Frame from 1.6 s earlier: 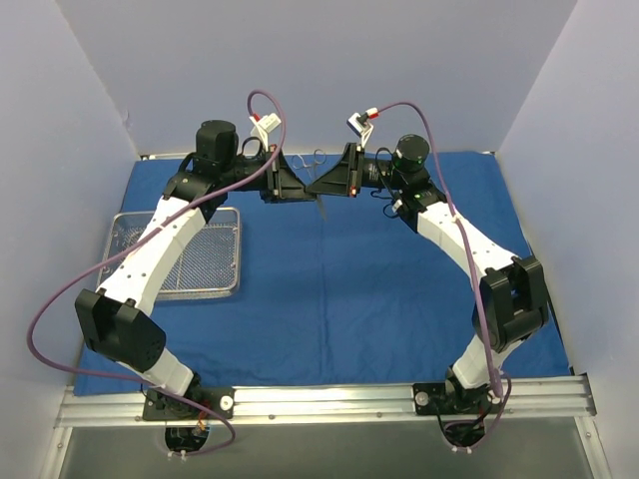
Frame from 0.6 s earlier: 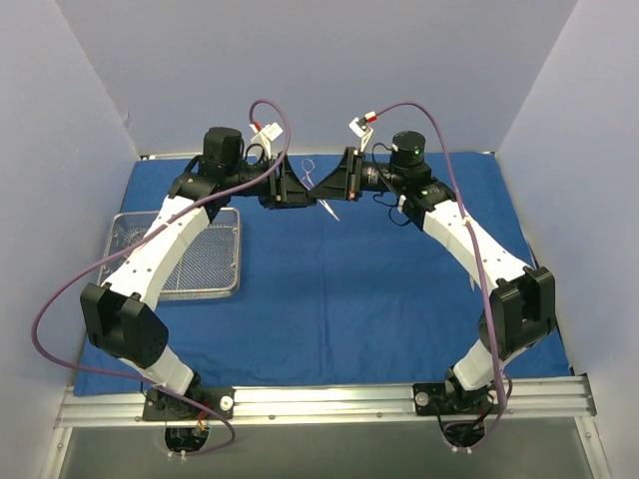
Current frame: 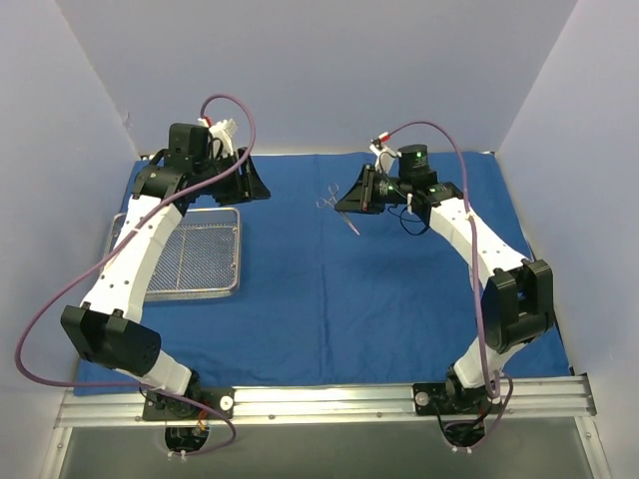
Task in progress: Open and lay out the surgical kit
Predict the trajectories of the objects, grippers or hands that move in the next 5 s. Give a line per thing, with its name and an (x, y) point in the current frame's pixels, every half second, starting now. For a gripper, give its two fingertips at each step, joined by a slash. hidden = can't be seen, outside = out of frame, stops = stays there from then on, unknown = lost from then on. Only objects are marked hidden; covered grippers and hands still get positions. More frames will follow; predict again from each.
steel ring-handled forceps: (338, 209) (391, 227) (437, 244) (438, 252) (440, 261) (441, 264) (443, 264) (444, 264) (444, 264) (450, 265) hidden
left gripper: (264, 199)/(271, 195) (233, 215)/(247, 210) (206, 228)/(226, 223) stops
right gripper: (334, 209)/(336, 206) (387, 227)/(389, 224) (433, 244)/(435, 241) (436, 252)/(438, 249) (438, 259)/(440, 256) (439, 259)/(445, 258) (438, 255)/(450, 257) (437, 254)/(455, 258) (438, 263)/(452, 264) (445, 269)/(454, 269) (446, 268)/(460, 269)

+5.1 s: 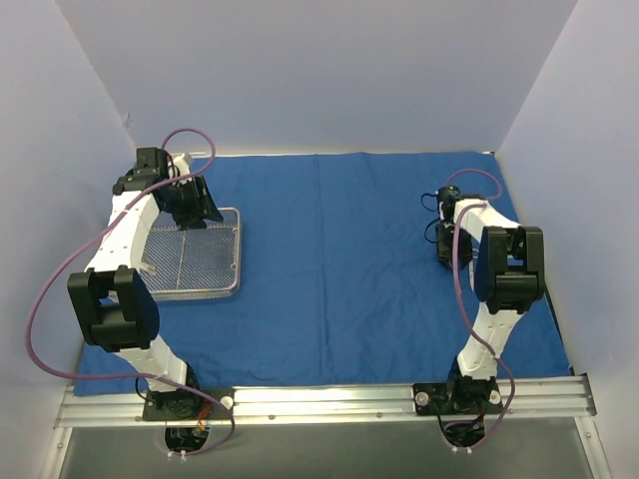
left gripper: (206, 228)/(224, 221) (201, 228)/(218, 220) (196, 229)/(213, 220) (194, 231)/(211, 222) (194, 233)/(211, 223) (194, 234)/(211, 224) (194, 235)/(211, 225) (193, 236)/(210, 226) (189, 239)/(206, 227) (171, 245)/(192, 232) (147, 245)/(166, 237)
right gripper: (446, 267)/(460, 268) (441, 263)/(461, 263) (436, 261)/(461, 260) (437, 261)/(457, 260) (433, 257)/(452, 258) (447, 258)/(467, 257) (458, 265)/(474, 263) (465, 274)/(475, 272) (459, 269)/(466, 268) (411, 212)/(425, 214) (381, 226)/(393, 227)

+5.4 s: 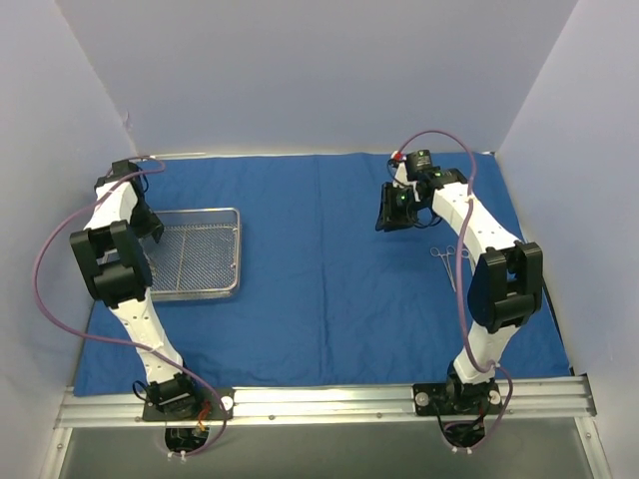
steel ring-handled forceps: (140, 249) (142, 249) (143, 250) (145, 253) (149, 255) (151, 256) (149, 256) (149, 257) (149, 258) (149, 254) (216, 227)
left gripper: (142, 249)/(158, 242) (143, 252)/(153, 248) (144, 255)/(151, 253) (146, 258)/(152, 256) (150, 254)/(155, 252) (148, 252)/(159, 248) (147, 261)/(157, 257) (148, 262)/(154, 260) (148, 261)/(151, 260) (147, 252)/(150, 251) (214, 223)/(217, 221)
right gripper: (376, 230)/(387, 231) (384, 226)/(394, 228) (387, 223)/(396, 225) (383, 219)/(391, 221) (368, 219)/(376, 221) (359, 219)/(366, 221) (361, 220)/(368, 222) (360, 219)/(367, 221) (359, 218)/(365, 220) (345, 216)/(351, 218) (322, 205)/(331, 210)

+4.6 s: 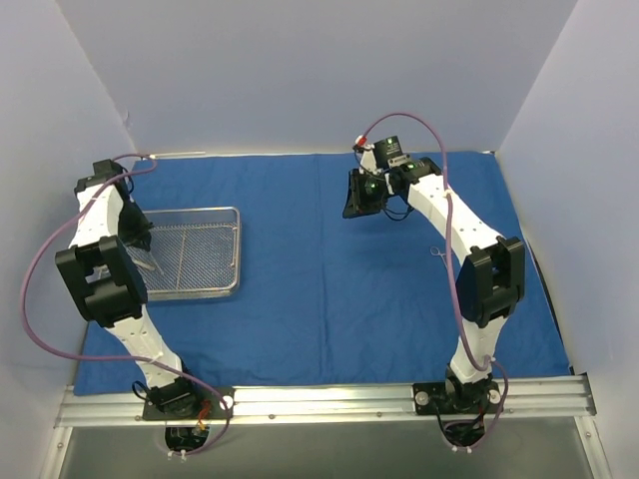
steel ring-handled forceps: (149, 253) (227, 223) (287, 198) (295, 194) (311, 205) (378, 240) (414, 258) (426, 263) stops
left gripper: (147, 250)/(150, 249) (225, 219)/(227, 217) (285, 194)/(287, 191) (291, 191)/(293, 187) (277, 201)/(283, 194) (215, 228)/(232, 219) (195, 236)/(215, 226) (196, 233)/(215, 223) (195, 232)/(214, 222) (187, 236)/(206, 225) (176, 248)/(195, 235)
right gripper: (342, 216)/(348, 218) (319, 203)/(328, 208) (299, 195)/(309, 203) (291, 202)/(299, 208) (307, 216)/(312, 219) (376, 251)/(380, 252) (413, 271)/(417, 271) (425, 278)/(429, 278) (424, 278)/(430, 278) (416, 261)/(429, 261) (406, 237)/(426, 238)

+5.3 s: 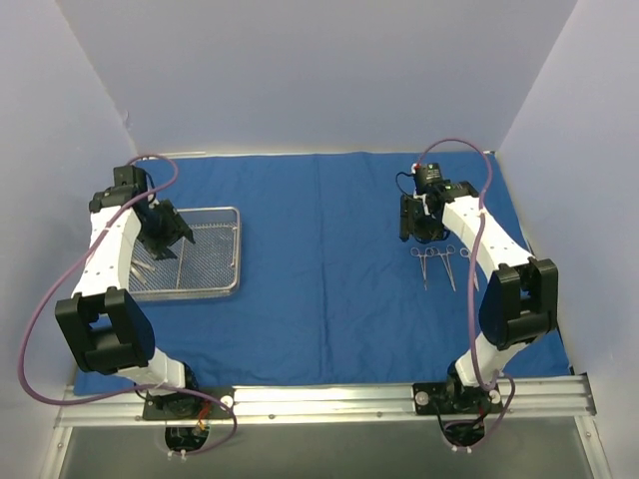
steel tweezers: (139, 264) (139, 264) (139, 264) (139, 264) (139, 264) (139, 264) (139, 264) (139, 264) (140, 263) (156, 260) (172, 256)
slim steel instrument: (133, 269) (133, 269) (133, 269) (133, 269) (133, 269) (133, 269) (133, 269) (135, 268) (138, 266) (156, 260) (173, 255)
left gripper: (177, 257)/(195, 242) (183, 256)/(201, 242) (187, 256)/(205, 242) (187, 257)/(205, 242) (184, 257)/(202, 243) (162, 261)/(178, 249) (131, 268)/(142, 261) (131, 266)/(141, 260) (133, 264)/(140, 259) (150, 260)/(158, 255) (167, 257)/(176, 250)
right gripper: (403, 239)/(424, 242) (405, 250)/(431, 250) (406, 256)/(431, 257) (407, 261)/(427, 261) (408, 260)/(426, 260) (397, 251)/(416, 252) (377, 242)/(396, 241) (381, 246)/(400, 246) (385, 249)/(403, 249) (379, 245)/(397, 245) (374, 241)/(392, 240)

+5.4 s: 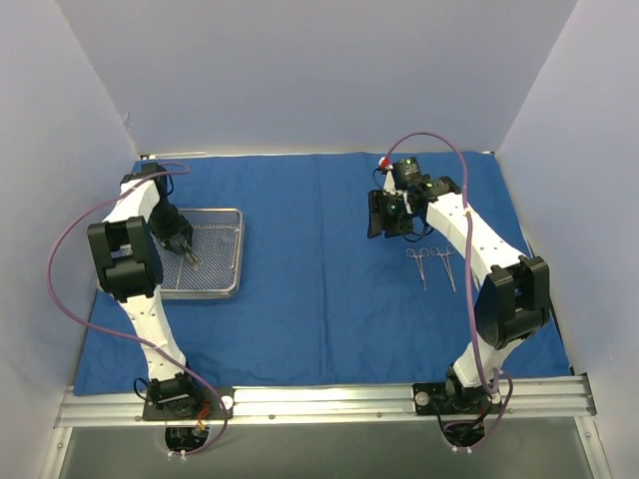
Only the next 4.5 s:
steel tweezers: (185, 253) (185, 253) (185, 254) (184, 255) (196, 251) (251, 233) (283, 230) (301, 237) stops
left gripper: (181, 253)/(191, 246) (184, 253)/(190, 250) (184, 256)/(189, 253) (182, 262)/(188, 258) (195, 259)/(198, 256) (252, 240)/(255, 236) (284, 236)/(287, 232) (302, 241)/(305, 238) (305, 242)/(309, 239) (294, 244)/(310, 242)
right gripper: (369, 237)/(387, 237) (369, 239)/(387, 238) (369, 239)/(387, 239) (368, 239)/(386, 239) (363, 235)/(381, 235) (340, 217)/(356, 219) (319, 213)/(335, 216) (301, 217)/(316, 221) (301, 222)/(312, 226) (302, 223)/(306, 225)

